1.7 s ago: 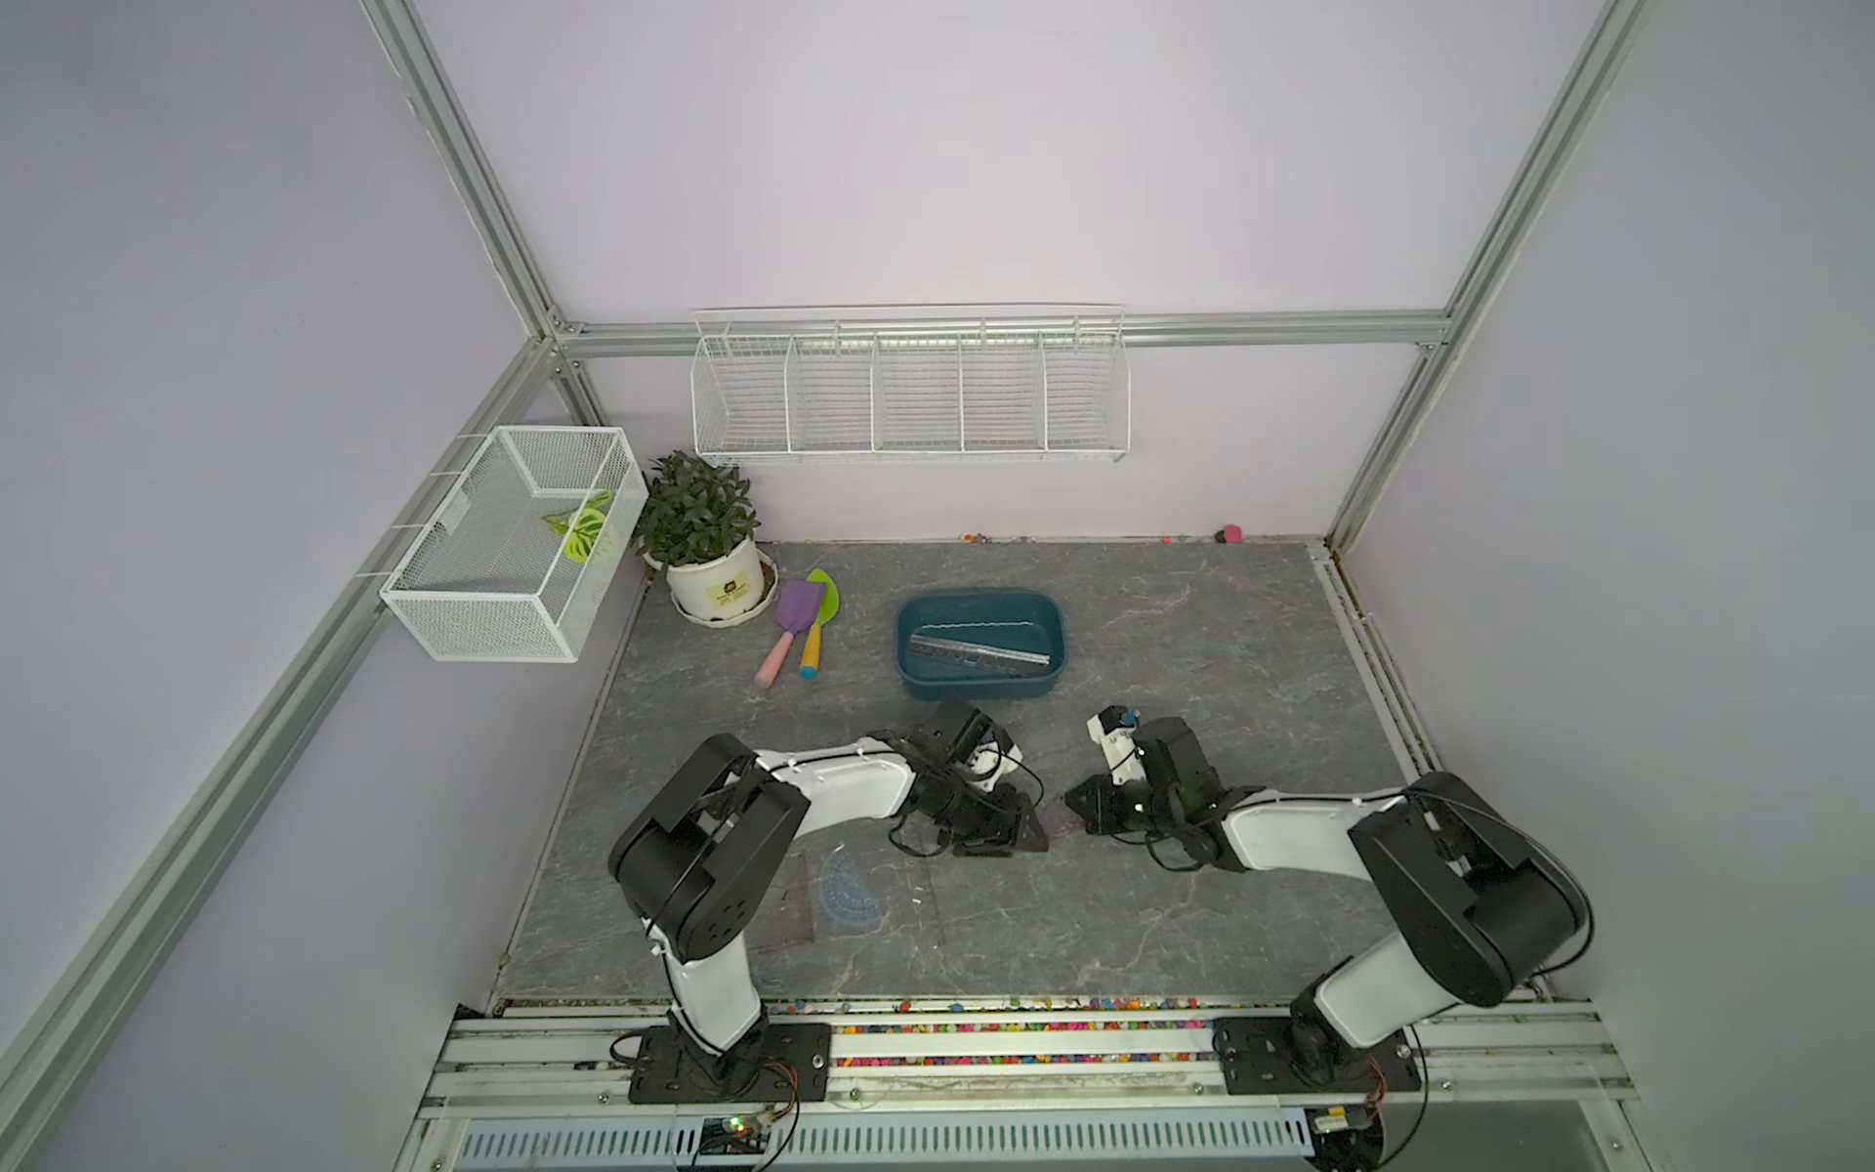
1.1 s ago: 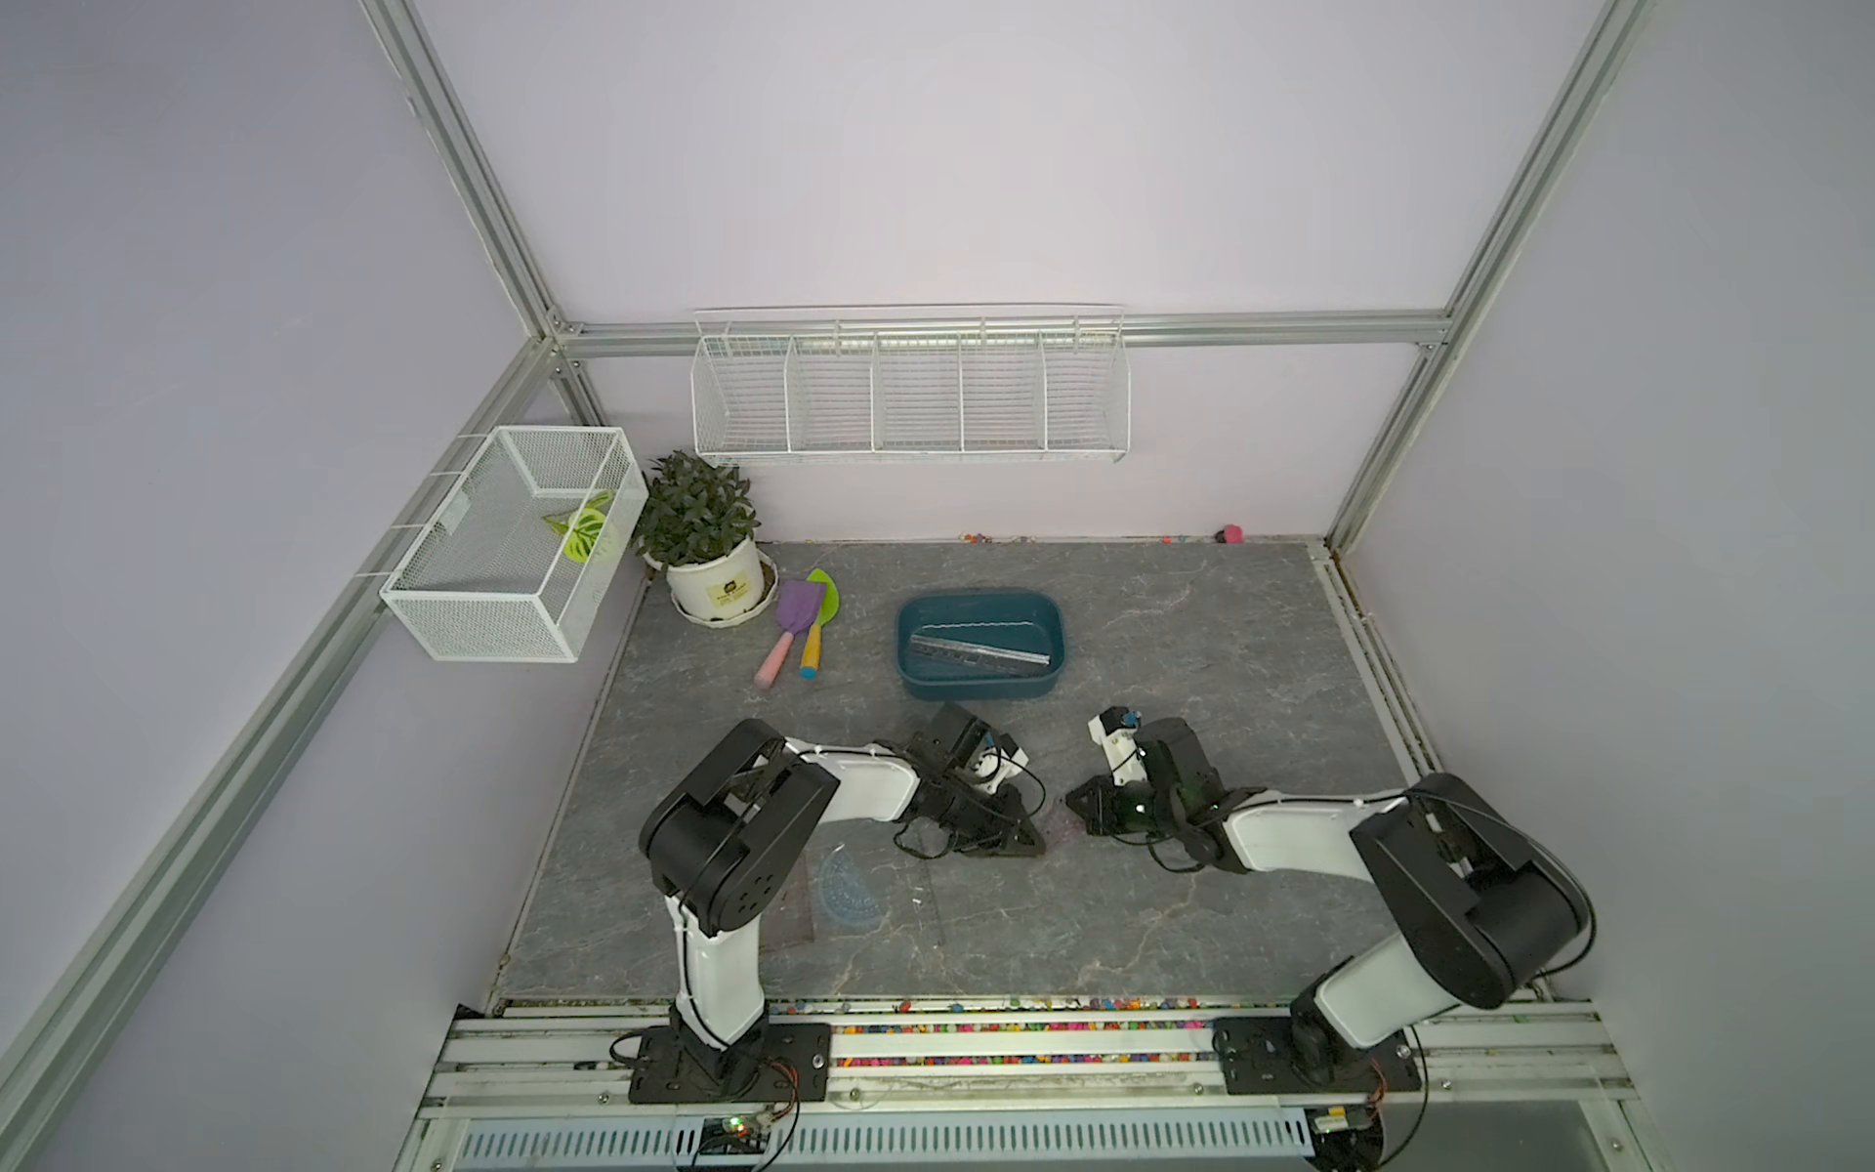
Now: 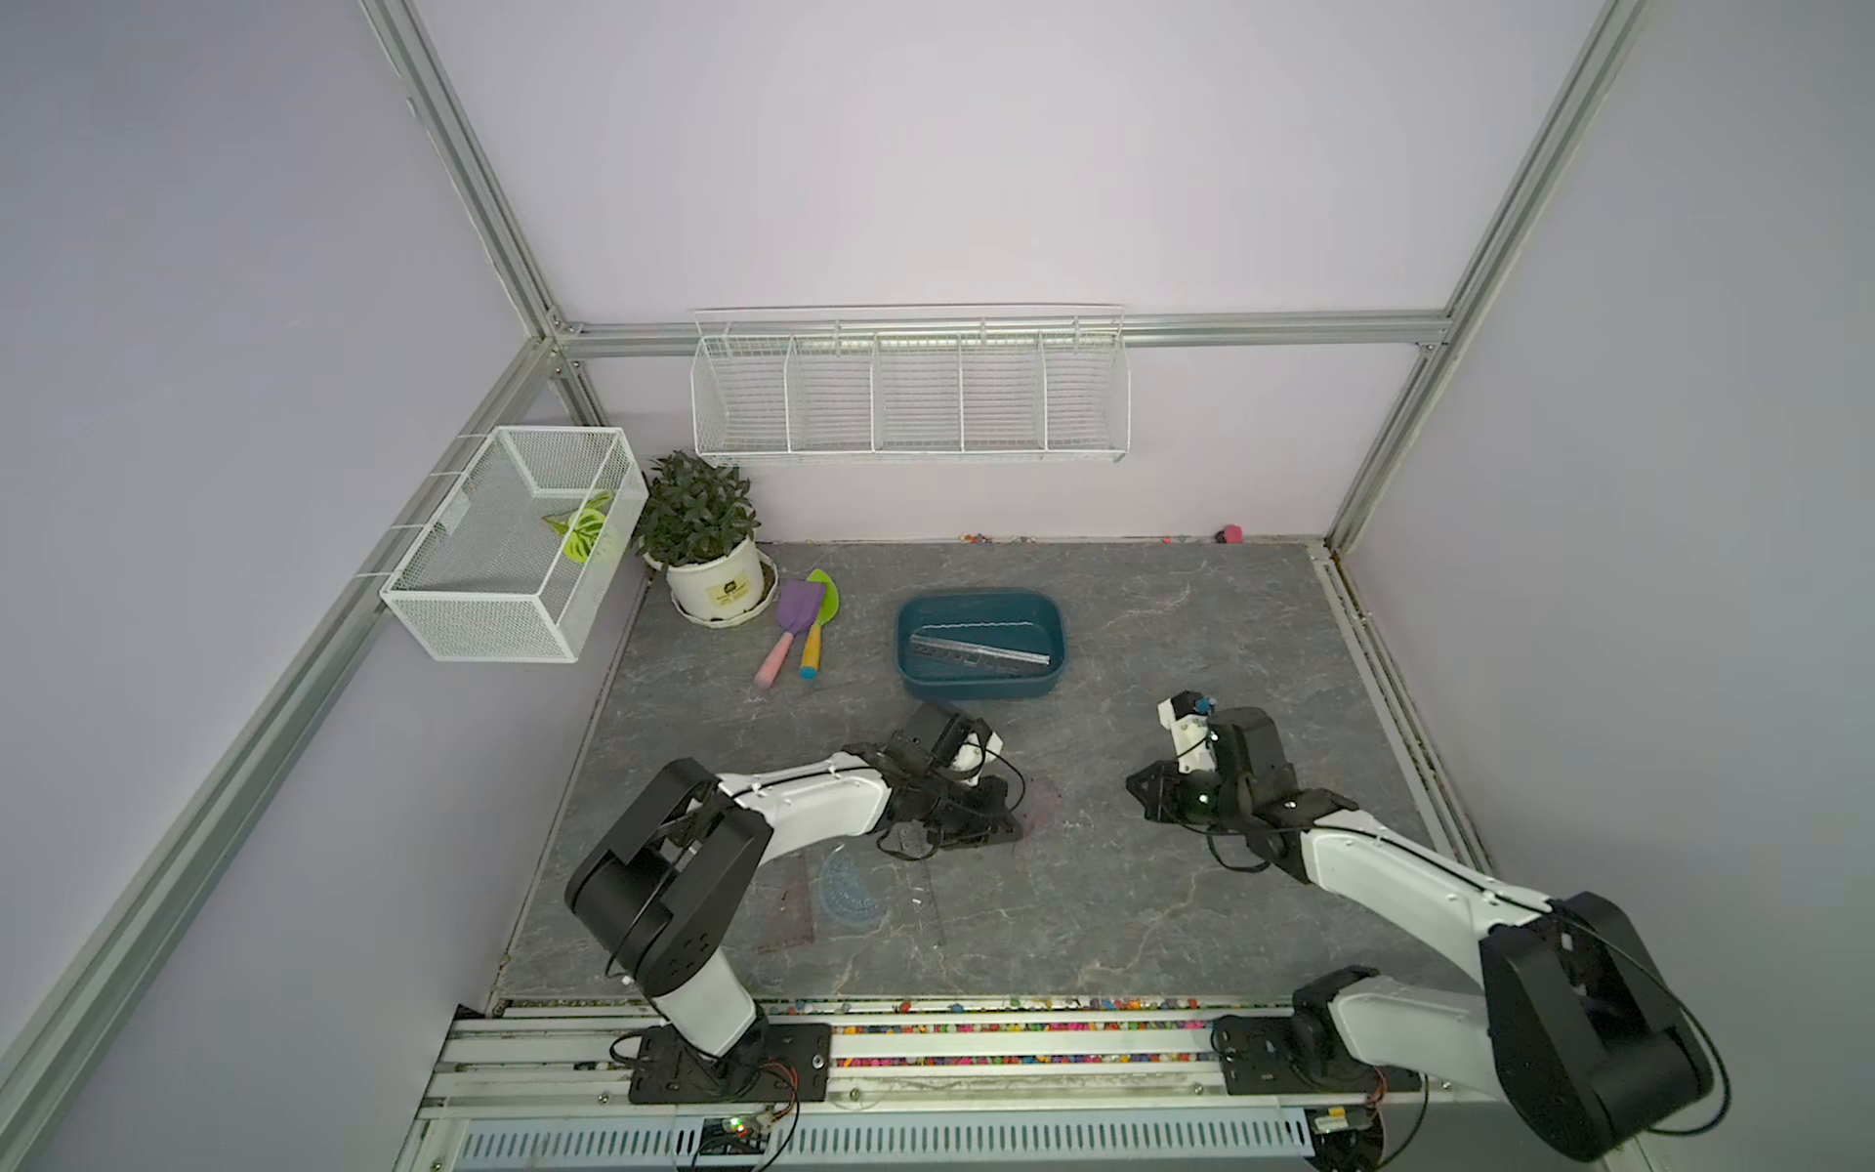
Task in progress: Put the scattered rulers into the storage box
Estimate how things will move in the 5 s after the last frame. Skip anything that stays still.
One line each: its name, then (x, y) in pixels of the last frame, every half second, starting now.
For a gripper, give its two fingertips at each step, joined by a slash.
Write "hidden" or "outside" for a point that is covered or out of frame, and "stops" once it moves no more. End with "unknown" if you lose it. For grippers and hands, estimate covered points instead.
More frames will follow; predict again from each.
purple triangle ruler: (1017, 823) (1013, 732) (1002, 650) (981, 645) stops
brown triangle ruler: (952, 806) (952, 806) (952, 806) (952, 806) (952, 806) (952, 806) (952, 806) (952, 806) (955, 810) (967, 823) (993, 847)
robot's left gripper: (1017, 835)/(1019, 834) (1027, 763)/(1028, 763) (990, 678)/(992, 677) (974, 665)/(975, 665) (973, 667)/(976, 666) (960, 665)/(986, 656) (970, 670)/(1007, 666) (931, 782)/(973, 771) (935, 792)/(976, 781) (959, 815)/(998, 802) (975, 843)/(1013, 828)
robot's right gripper: (1127, 783)/(1131, 783) (1128, 787)/(1131, 787) (1118, 792)/(1121, 793) (1108, 797)/(1111, 798) (1104, 794)/(1107, 795) (1103, 797)/(1106, 798) (1090, 808)/(1095, 808) (1031, 827)/(1040, 824) (979, 851)/(1009, 831) (986, 850)/(1016, 831) (1033, 834)/(1051, 826)

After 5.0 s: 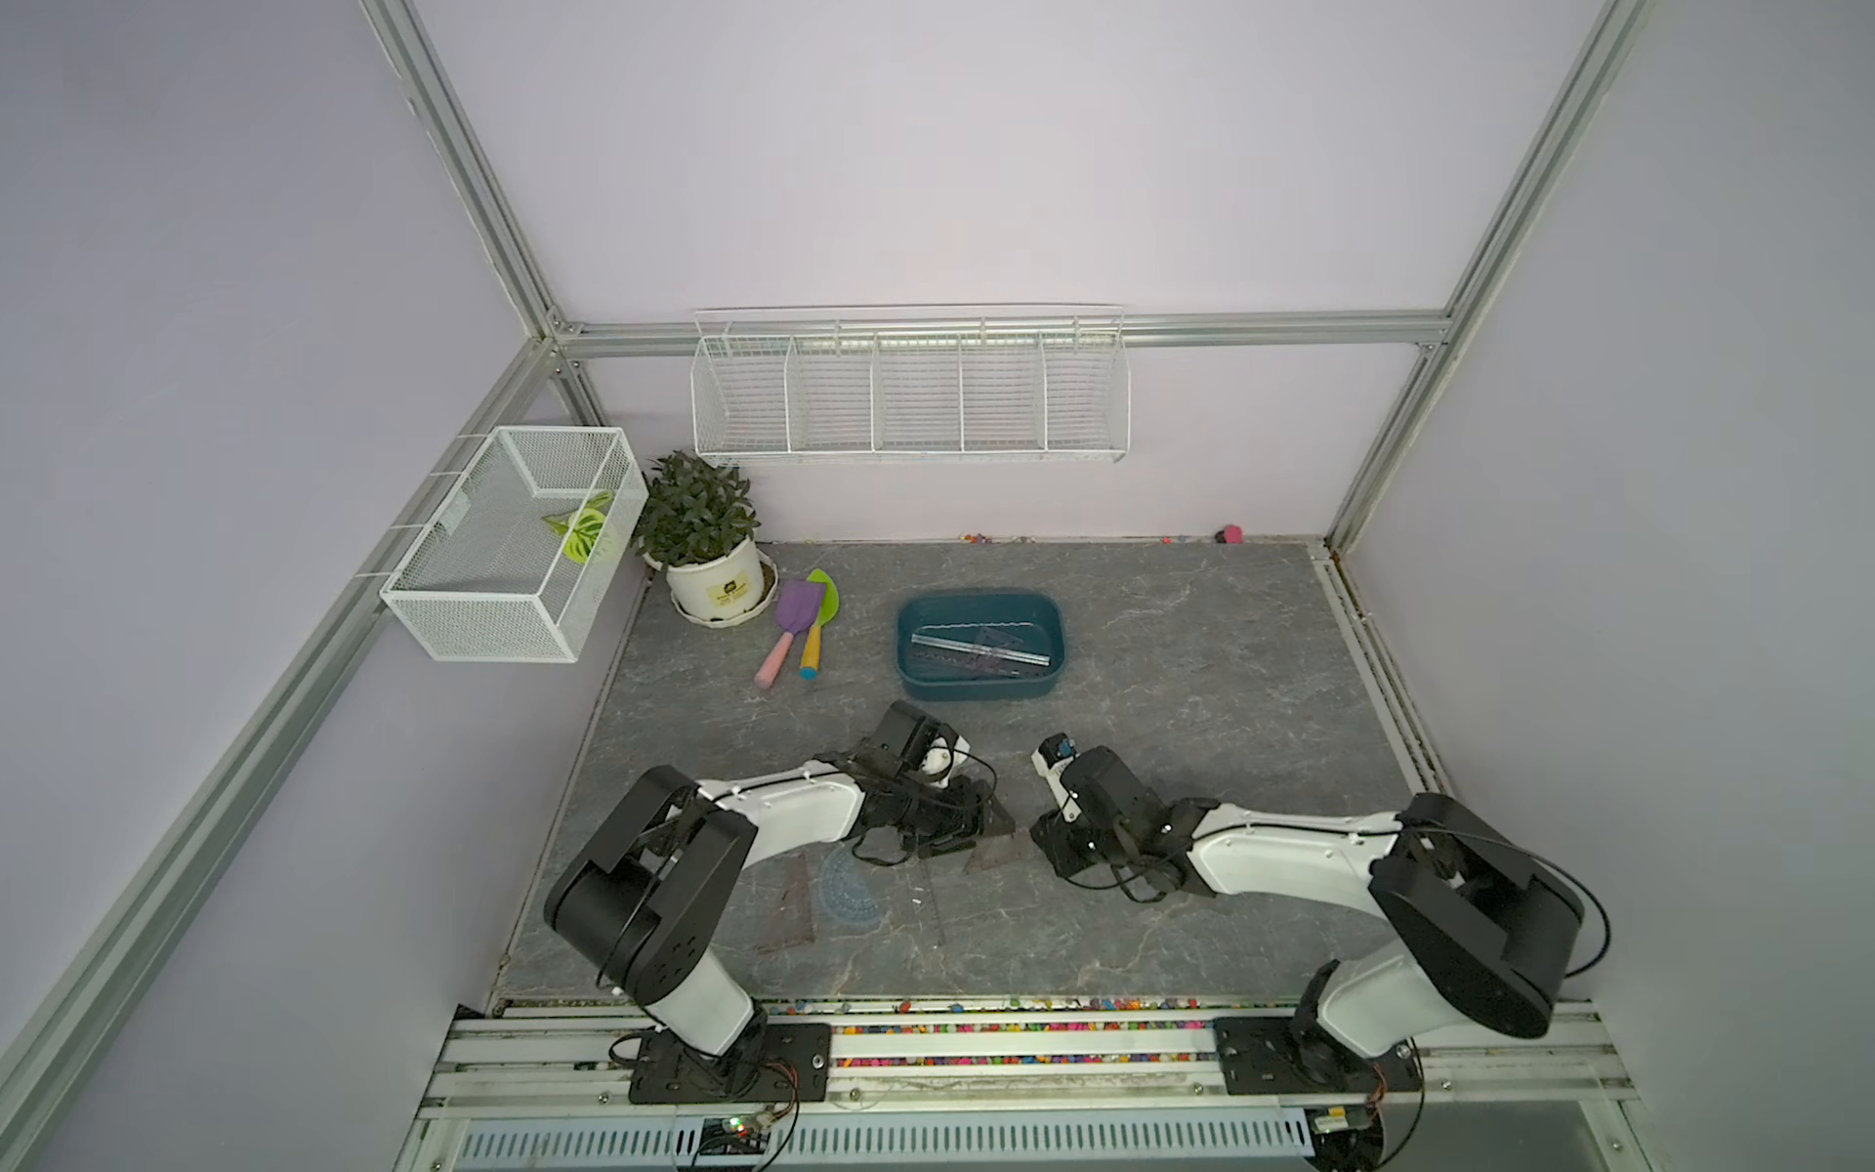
brown triangle ruler: (993, 847) (991, 847) (990, 847) (990, 847) (995, 851) (1002, 858) (1006, 760) (1009, 661) (1010, 625) stops
robot's left gripper: (975, 843)/(1013, 828) (966, 845)/(1004, 834) (961, 850)/(999, 840) (961, 852)/(1000, 842) (979, 857)/(1009, 847) (997, 855)/(1004, 853) (993, 818)/(994, 817) (1016, 617)/(1017, 616) (1025, 637)/(1027, 637) (1013, 641)/(1038, 630) (968, 651)/(1005, 639)
robot's right gripper: (1033, 834)/(1051, 826) (1024, 826)/(1025, 826) (1011, 831)/(1013, 830) (1010, 827)/(1011, 826) (1008, 824)/(1009, 823) (1011, 825)/(1012, 825) (1067, 791)/(1068, 791) (1073, 802)/(1074, 802) (1068, 798)/(1069, 798) (1068, 796)/(1069, 796) (1059, 809)/(1062, 808)

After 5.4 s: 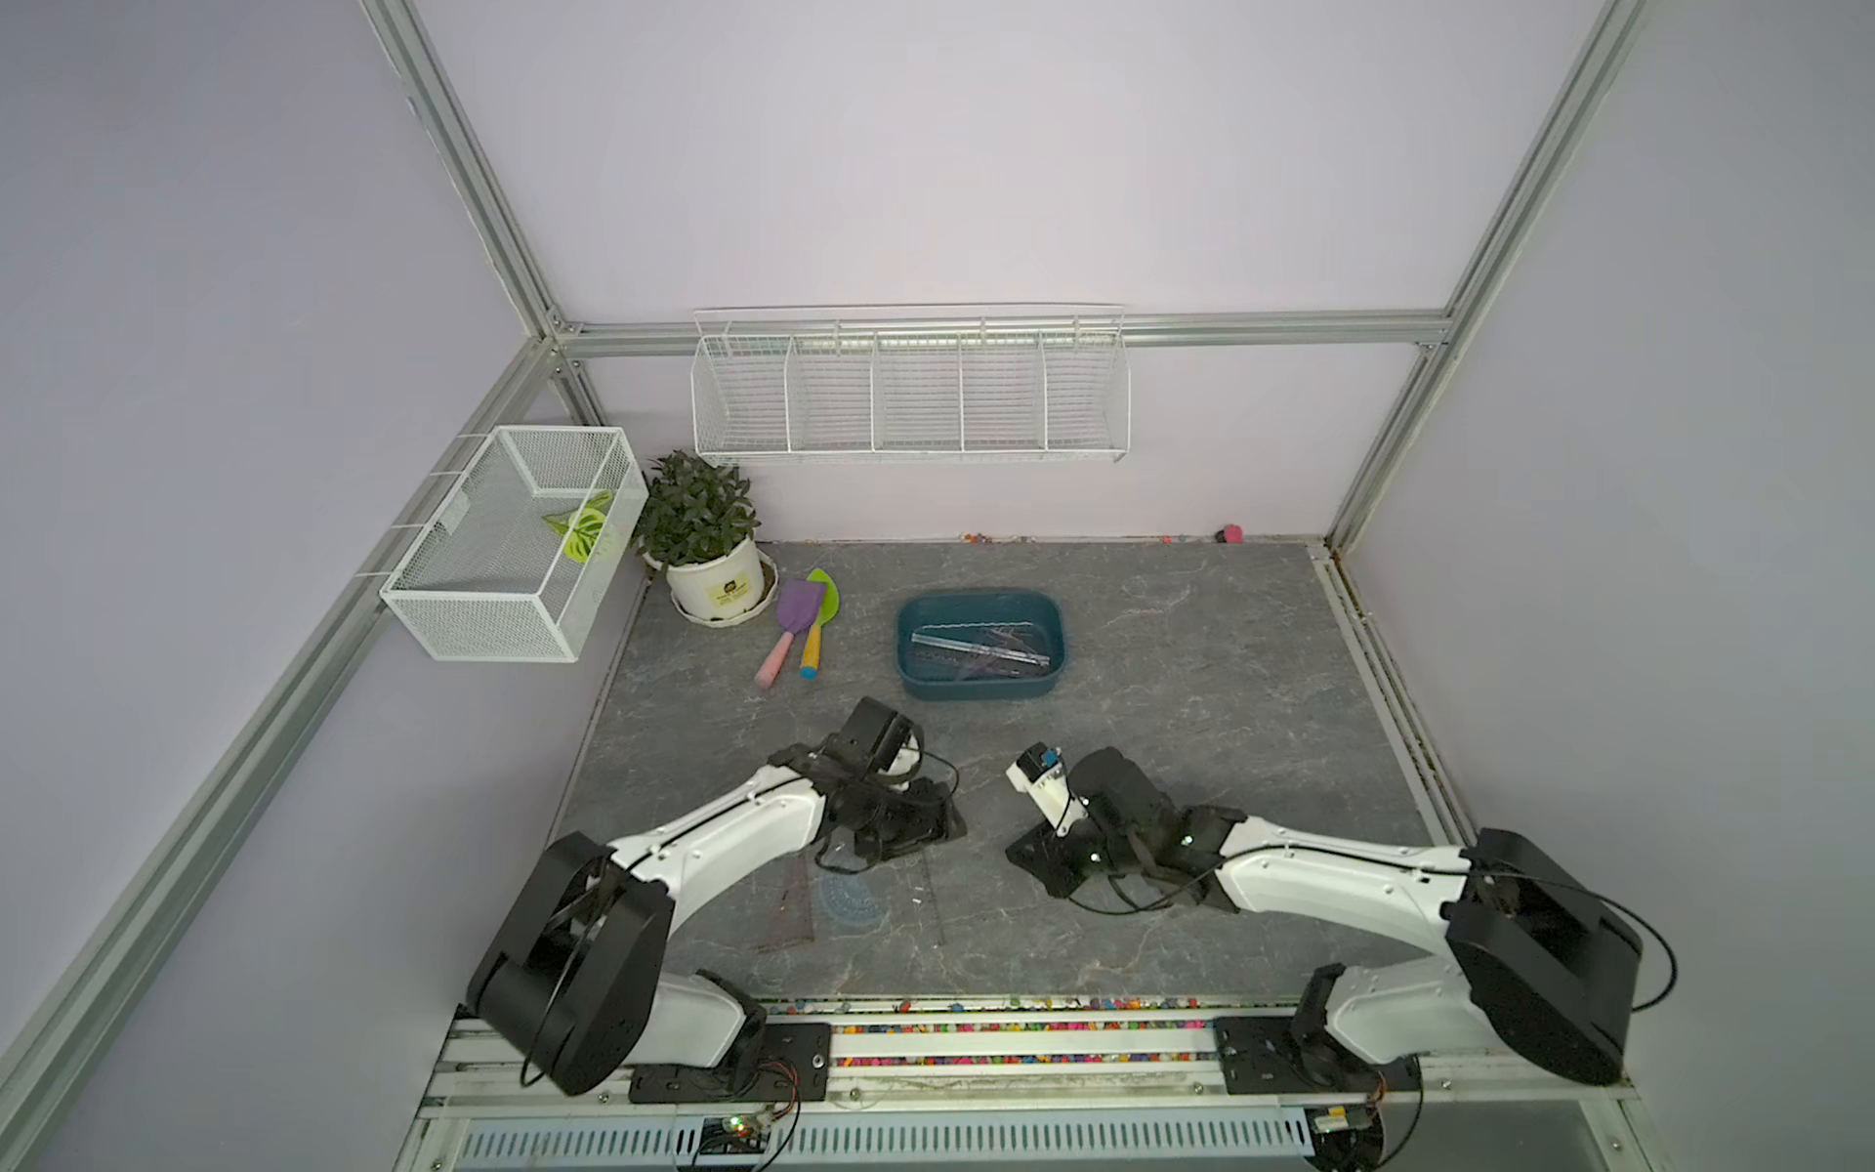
clear straight ruler: (917, 879) (937, 888) (961, 874) (965, 867) (970, 850) stops
robot's left gripper: (919, 845)/(964, 830) (912, 902)/(961, 887) (939, 874)/(986, 861) (939, 861)/(986, 850) (936, 836)/(982, 822) (962, 813)/(1004, 800) (962, 809)/(1002, 796) (952, 814)/(980, 803) (952, 817)/(982, 803) (969, 809)/(996, 795) (972, 812)/(979, 808)

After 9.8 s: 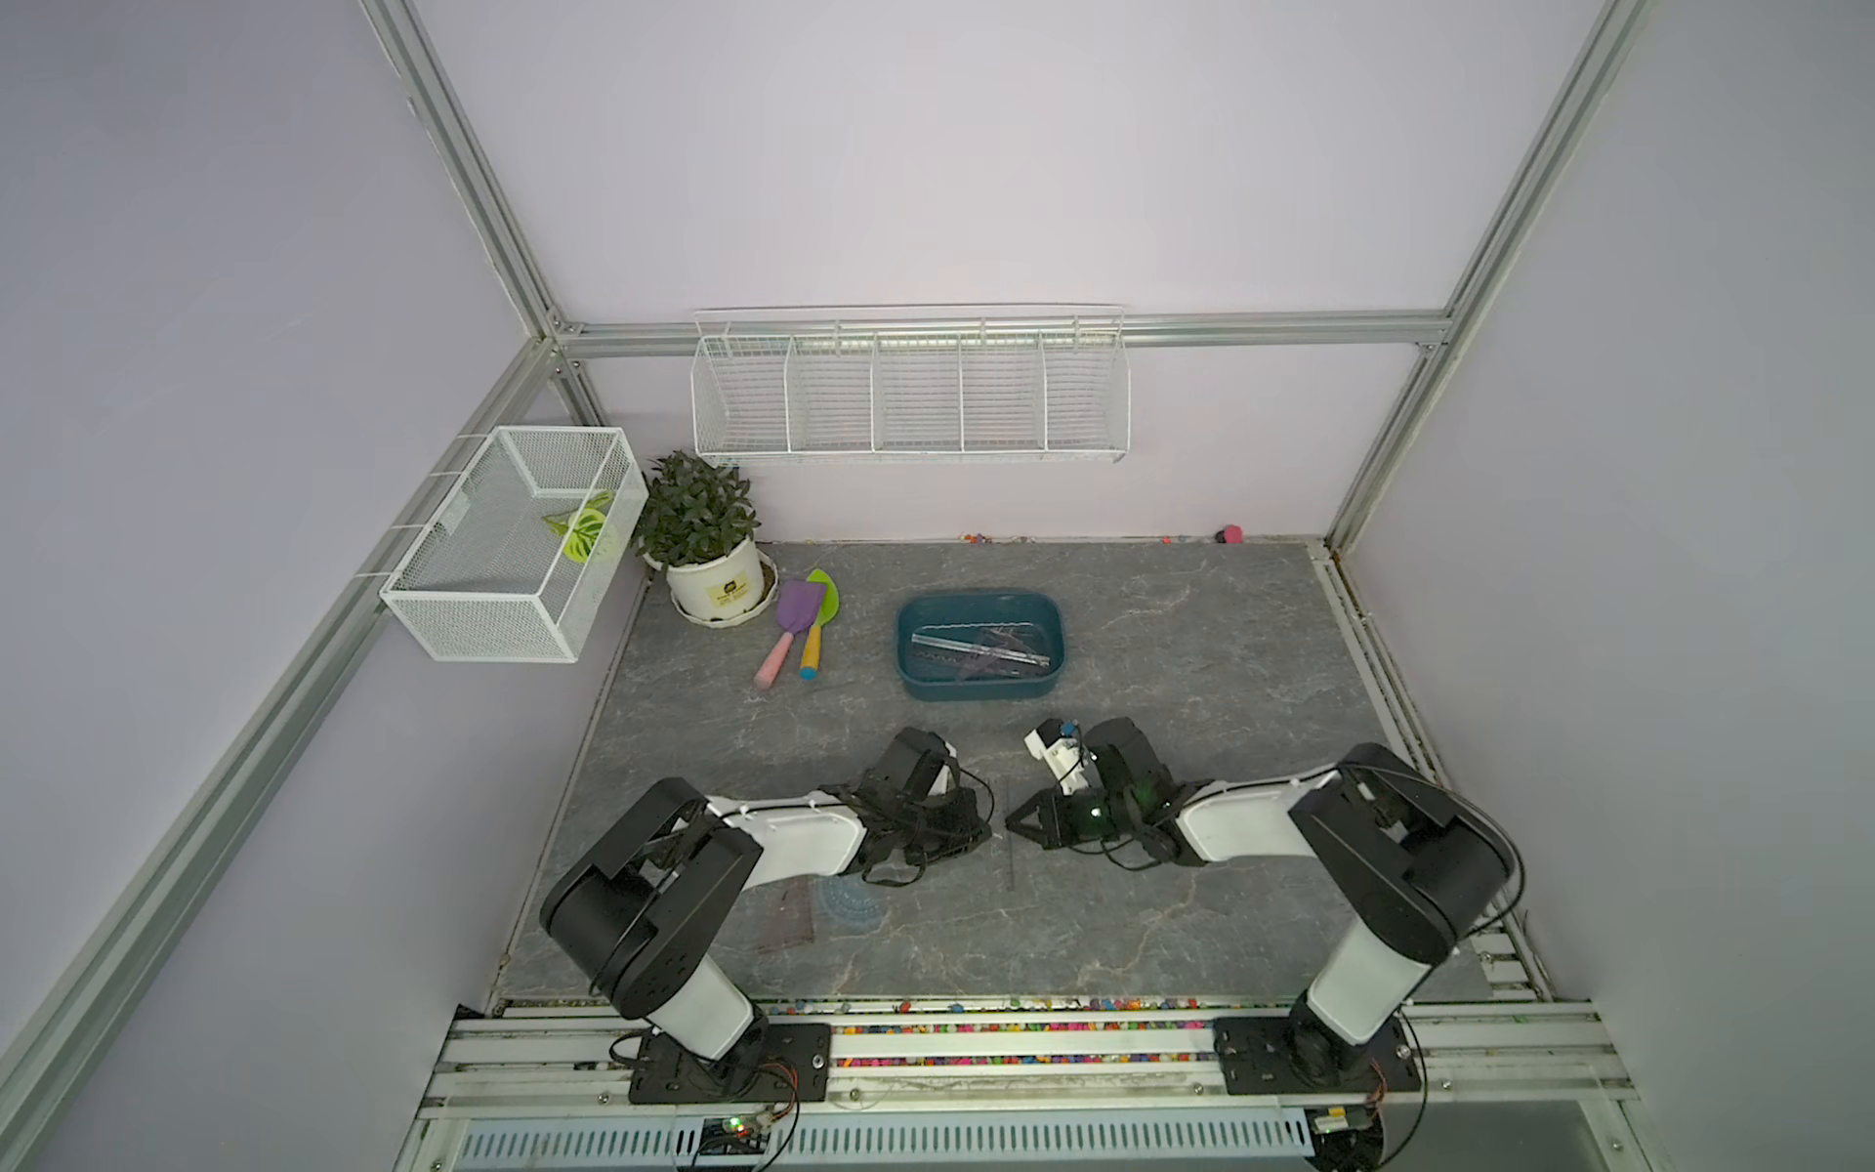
clear straight ruler: (999, 844) (981, 850) (970, 826) (1005, 668) (1007, 658) (1003, 654) stops
blue protractor: (847, 891) (847, 891) (847, 891) (847, 891) (847, 891) (847, 891) (847, 891) (847, 891) (847, 891) (847, 891) (894, 858)
robot's left gripper: (985, 835)/(987, 834) (970, 838)/(972, 838) (962, 807)/(963, 807) (985, 655)/(986, 654) (995, 653)/(996, 651) (1003, 643)/(1004, 641) (999, 642)/(1027, 607) (900, 754)/(939, 726) (745, 827)/(775, 784) (720, 848)/(751, 789) (742, 838)/(775, 786)
robot's right gripper: (1007, 824)/(1008, 824) (1013, 836)/(1018, 836) (1016, 827)/(1021, 828) (1049, 819)/(1054, 820) (1059, 823)/(1064, 824) (1062, 822)/(1066, 823) (1064, 818)/(1069, 819) (990, 868)/(1008, 851) (863, 926)/(892, 875) (829, 924)/(861, 866) (877, 868)/(903, 837)

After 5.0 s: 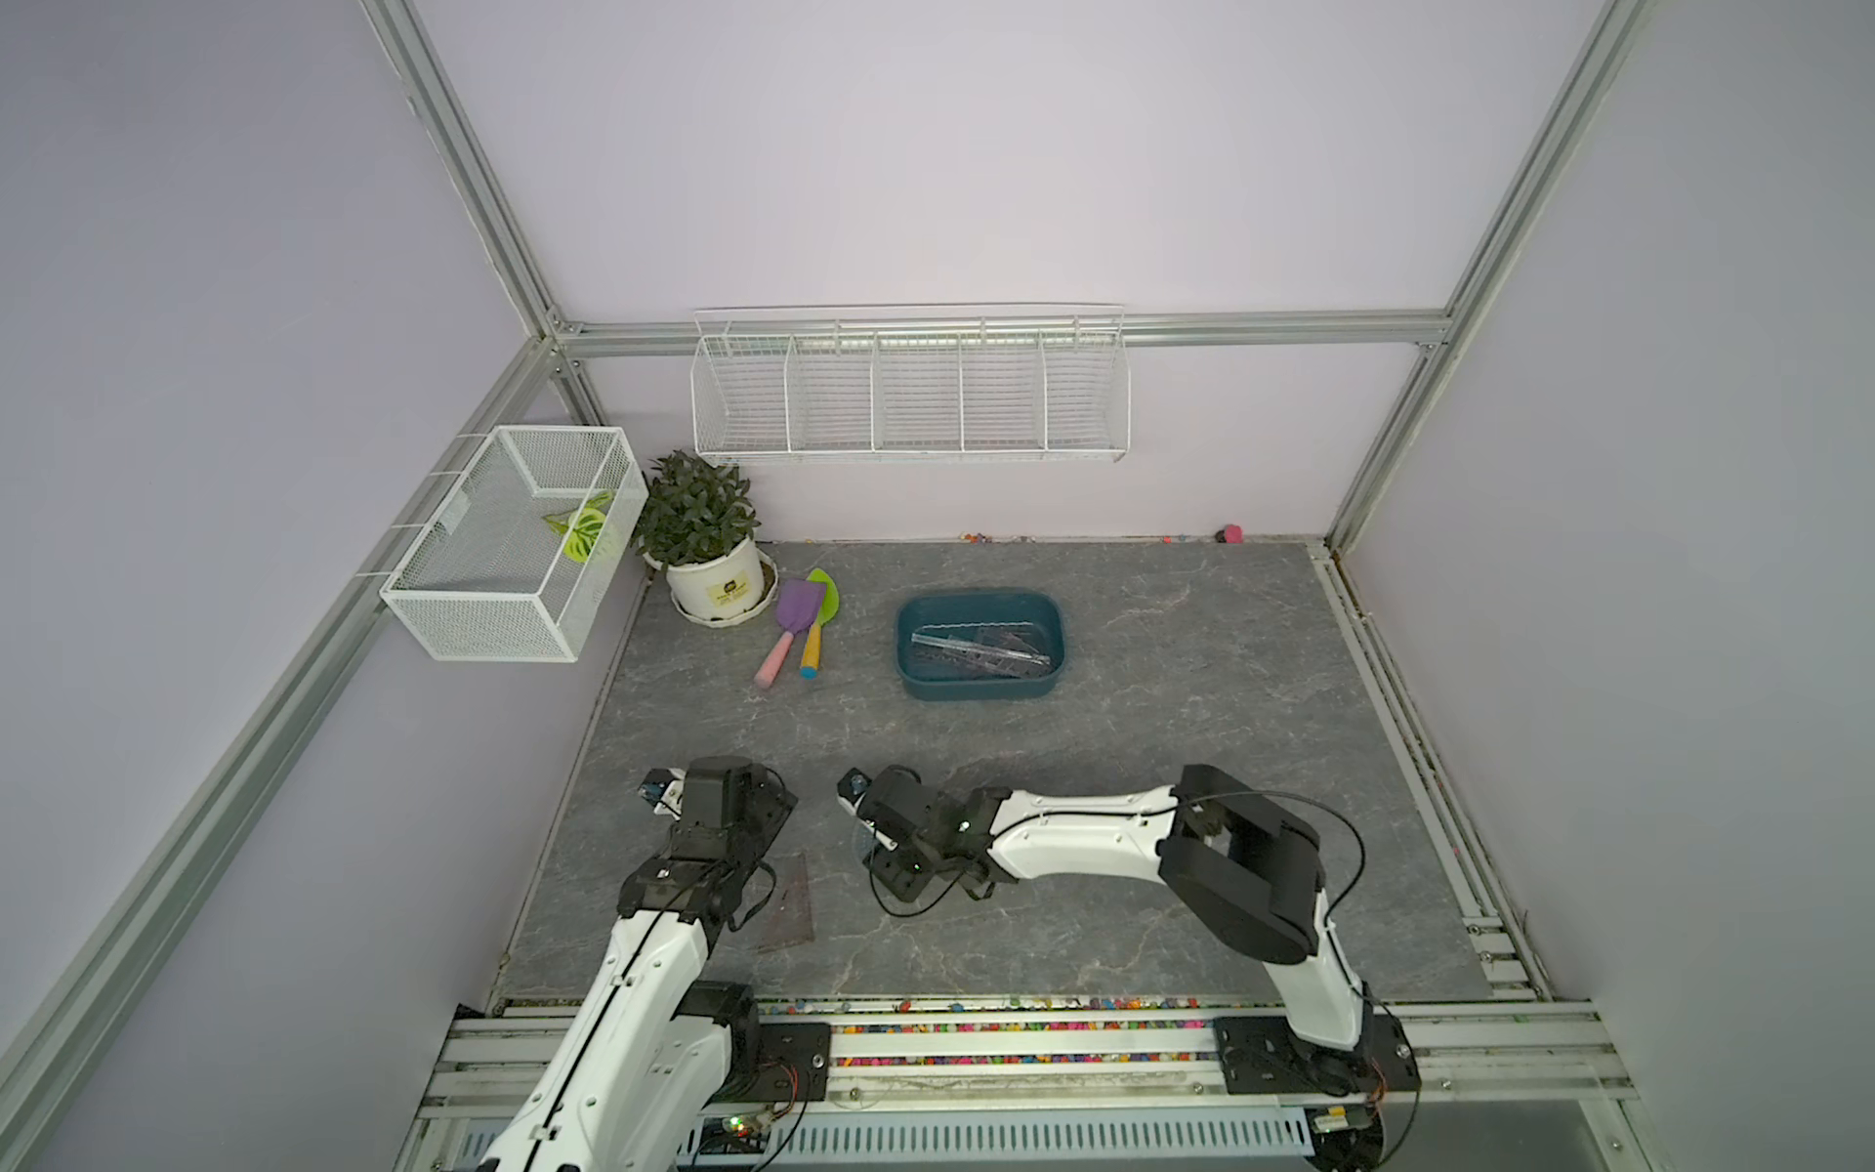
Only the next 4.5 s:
blue protractor: (894, 858) (946, 832) (946, 829) (952, 829) (949, 815) (947, 810) (946, 809) (945, 810) (942, 817) (929, 838)
robot's left gripper: (742, 838)/(775, 786) (820, 831)/(857, 794) (881, 790)/(919, 763) (914, 797)/(943, 779) (922, 841)/(951, 825) (898, 755)/(931, 739) (945, 736)/(975, 728) (946, 765)/(976, 759) (932, 797)/(962, 789) (900, 832)/(931, 821)
robot's right gripper: (877, 868)/(903, 837) (931, 839)/(958, 818) (962, 884)/(985, 863) (941, 885)/(960, 865) (963, 841)/(981, 827) (970, 856)/(987, 843) (961, 876)/(979, 861) (970, 878)/(988, 864) (974, 876)/(992, 862) (957, 892)/(972, 877)

